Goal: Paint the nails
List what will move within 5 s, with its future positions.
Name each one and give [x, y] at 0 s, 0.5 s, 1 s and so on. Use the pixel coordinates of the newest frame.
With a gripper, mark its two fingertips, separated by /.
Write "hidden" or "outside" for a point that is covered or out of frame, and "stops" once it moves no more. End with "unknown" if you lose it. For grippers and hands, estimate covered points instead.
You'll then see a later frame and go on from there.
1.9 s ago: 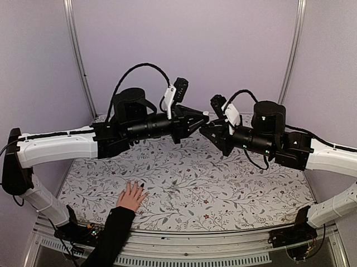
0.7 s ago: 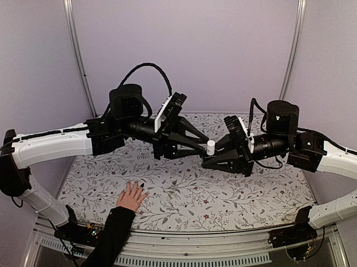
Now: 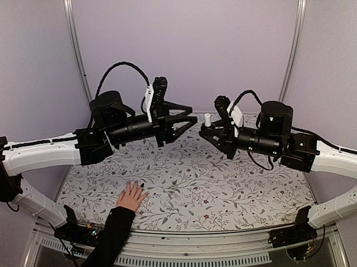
black nail polish bottle with white cap: [208, 123] [206, 125] [209, 135] [209, 158] [209, 156] [206, 127] [207, 122] [207, 133] [206, 145] [206, 162] [205, 149]
robot's left gripper: [192, 110]/[196, 120] [206, 116]/[209, 119] [211, 124]/[212, 127] [212, 152]/[210, 156] [202, 143]/[195, 157] [189, 118]/[191, 132] [205, 113]/[211, 121] [209, 116]/[212, 119] [213, 136]/[212, 141] [213, 159]/[210, 164] [196, 127]/[196, 141]
robot's right gripper: [200, 133]/[203, 128] [199, 133]/[202, 128] [200, 143]/[202, 137] [202, 176]/[199, 169] [203, 172]/[199, 164] [198, 134]/[200, 128] [198, 129]/[202, 124] [198, 132]/[202, 127] [199, 156]/[199, 149] [199, 179]/[196, 171] [196, 156]/[195, 148]

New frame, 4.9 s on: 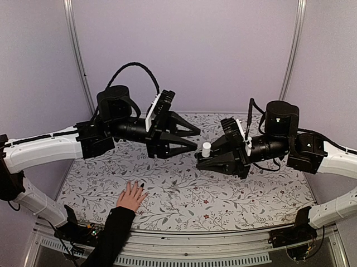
black nail polish bottle with white cap: [205, 154] [205, 126] [204, 125] [204, 127] [204, 144] [205, 161] [205, 143] [207, 125] [206, 123] [206, 140] [204, 153]
robot's left gripper: [199, 132]/[196, 147] [192, 115]/[197, 127] [200, 113]/[205, 121] [203, 115]/[205, 118] [206, 131]/[206, 135] [209, 156]/[206, 160] [199, 133]/[197, 148] [205, 116]/[210, 126] [208, 117]/[210, 121] [210, 131]/[210, 136] [211, 148]/[207, 159]
robot's right gripper: [197, 165]/[196, 157] [198, 133]/[201, 127] [198, 130]/[202, 124] [197, 132]/[201, 127] [196, 152]/[197, 144] [200, 180]/[196, 172] [198, 160]/[197, 151] [200, 132]/[203, 126] [198, 132]/[202, 126] [198, 149]/[199, 142] [199, 171]/[197, 163]

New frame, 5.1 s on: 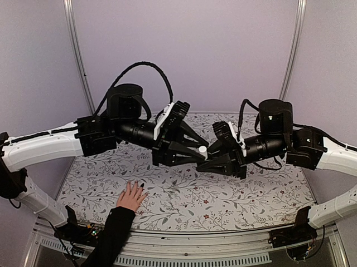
black nail polish bottle with white cap: [204, 156] [199, 151] [196, 144] [190, 134] [191, 152] [191, 160] [191, 165] stops
robot's left gripper: [207, 144]/[204, 158] [202, 146]/[201, 150] [198, 137]/[199, 140] [190, 128]/[191, 130] [192, 148]/[194, 150] [192, 155]/[194, 156] [192, 160]/[194, 161] [190, 152]/[198, 158] [170, 116]/[186, 123] [128, 126]/[146, 127] [127, 137]/[145, 137]
robot's right gripper: [197, 169]/[195, 161] [192, 163]/[192, 155] [197, 160]/[199, 144] [215, 151]/[225, 129] [221, 148]/[233, 127] [222, 148]/[233, 127] [221, 148]/[233, 127] [221, 148]/[233, 127] [222, 139]/[235, 123] [239, 138]/[251, 132] [240, 144]/[253, 140]

